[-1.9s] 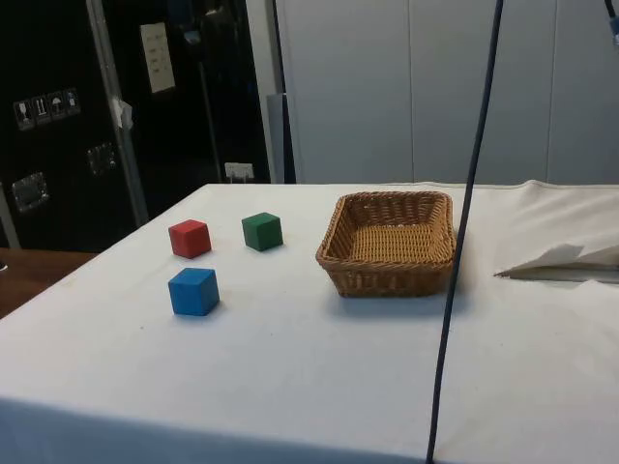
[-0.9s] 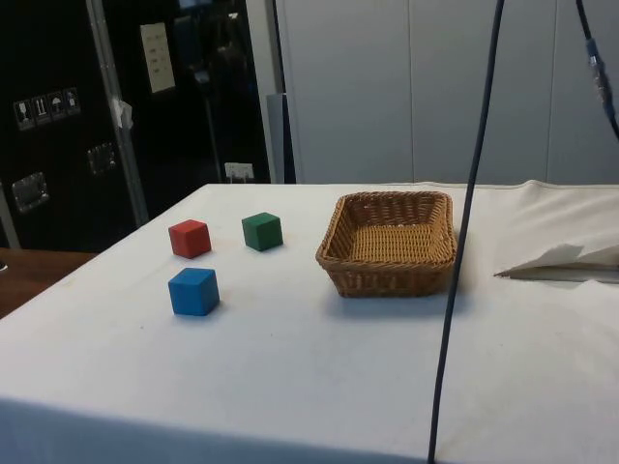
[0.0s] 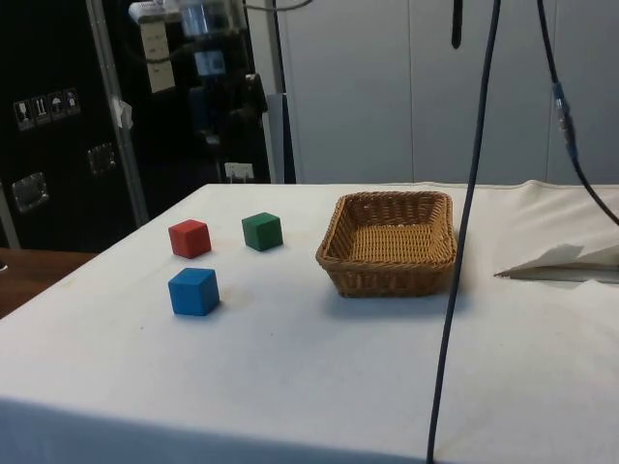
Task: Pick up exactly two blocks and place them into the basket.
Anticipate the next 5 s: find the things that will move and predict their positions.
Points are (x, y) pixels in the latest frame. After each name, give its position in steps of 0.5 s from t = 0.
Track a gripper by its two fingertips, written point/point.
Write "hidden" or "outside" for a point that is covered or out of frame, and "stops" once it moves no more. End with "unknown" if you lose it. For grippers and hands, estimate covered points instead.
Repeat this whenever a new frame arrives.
green cube: (262, 232) (262, 232) (262, 232) (262, 232) (262, 232) (263, 232) (265, 230) (269, 201) (276, 176) (282, 159) (286, 160)
robot gripper: (218, 159)/(256, 144) (226, 185)/(266, 170) (234, 206)/(272, 189) (240, 224)/(278, 207) (244, 235)/(282, 218) (251, 239)/(279, 225) (252, 239)/(276, 225) (256, 209)/(280, 196) (263, 182)/(288, 171) (270, 164)/(295, 156) (274, 165)/(298, 156)

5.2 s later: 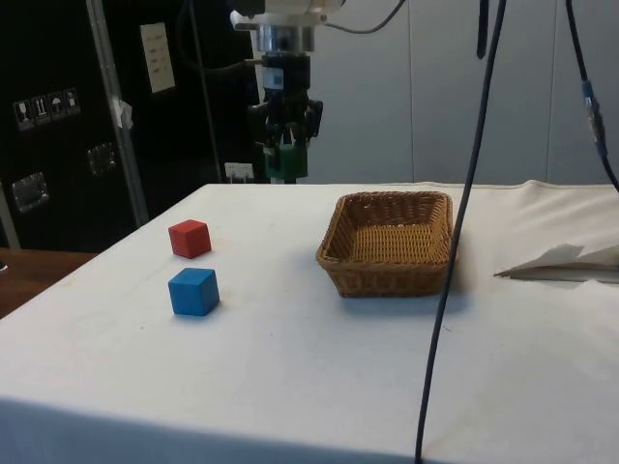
green cube: (286, 161) (287, 160) (297, 157) (307, 157) (318, 169) (321, 174) (315, 172) (317, 173) (323, 172) (330, 170) (337, 169)
robot gripper: (275, 166)/(299, 158) (275, 165)/(299, 157) (286, 163)/(309, 154) (298, 163)/(319, 154) (309, 174)/(329, 164) (312, 180)/(332, 169) (306, 178)/(326, 168) (308, 179)/(327, 168) (314, 177)/(333, 167) (321, 175)/(339, 165) (328, 175)/(345, 164)

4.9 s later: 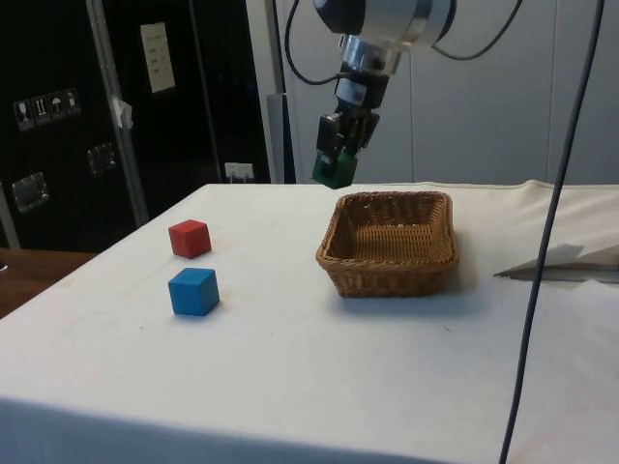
green cube: (335, 168) (344, 173) (359, 182) (384, 199) (394, 211) (396, 223) stops
robot gripper: (326, 174)/(343, 163) (337, 180)/(351, 167) (354, 188)/(365, 175) (380, 207)/(388, 191) (390, 218)/(399, 201) (388, 223)/(403, 200) (383, 220)/(399, 196) (367, 208)/(384, 189) (342, 196)/(360, 179) (318, 184)/(337, 169) (288, 177)/(308, 163)

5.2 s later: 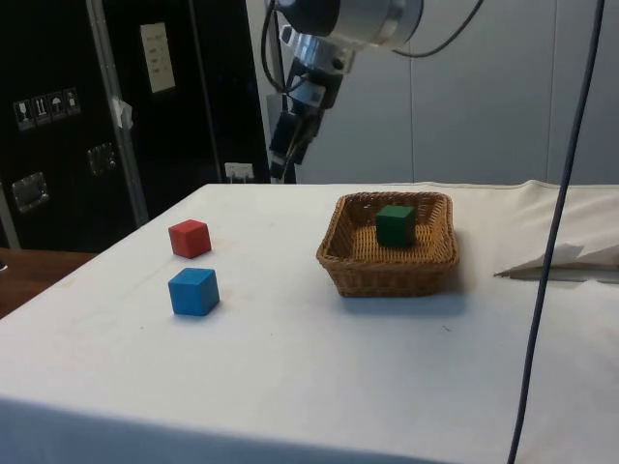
blue cube: (193, 292) (193, 292) (193, 292) (193, 292) (193, 292) (193, 292) (193, 292) (193, 292) (193, 292) (194, 290) (200, 274)
robot gripper: (276, 175)/(296, 160) (244, 181)/(266, 166) (217, 197)/(240, 180) (192, 209)/(218, 191) (165, 235)/(196, 216) (158, 258)/(190, 237) (168, 273)/(200, 251) (167, 293)/(200, 269) (172, 310)/(200, 285) (178, 310)/(198, 286) (184, 293)/(205, 270)

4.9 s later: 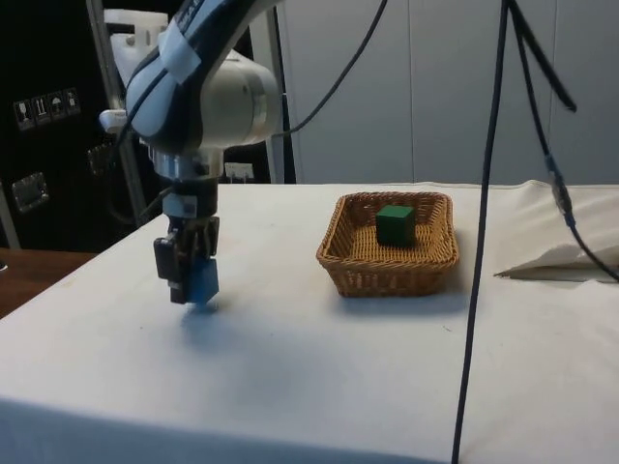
blue cube: (195, 280) (219, 249) (242, 218) (269, 201) (296, 199) (320, 202) (343, 206) (362, 216) (376, 230) (390, 244) (390, 244)
robot gripper: (179, 300)/(200, 276) (203, 268)/(222, 246) (226, 237)/(245, 216) (255, 219)/(271, 199) (284, 218)/(298, 197) (309, 222)/(319, 200) (335, 226)/(342, 204) (354, 235)/(358, 210) (368, 247)/(369, 219) (381, 259)/(380, 228) (379, 254)/(379, 224)

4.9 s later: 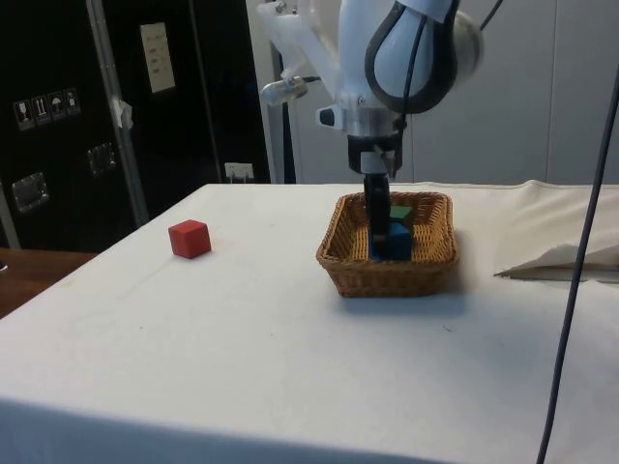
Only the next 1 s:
robot gripper: (380, 257)/(379, 226) (375, 243)/(378, 215) (356, 230)/(361, 204)

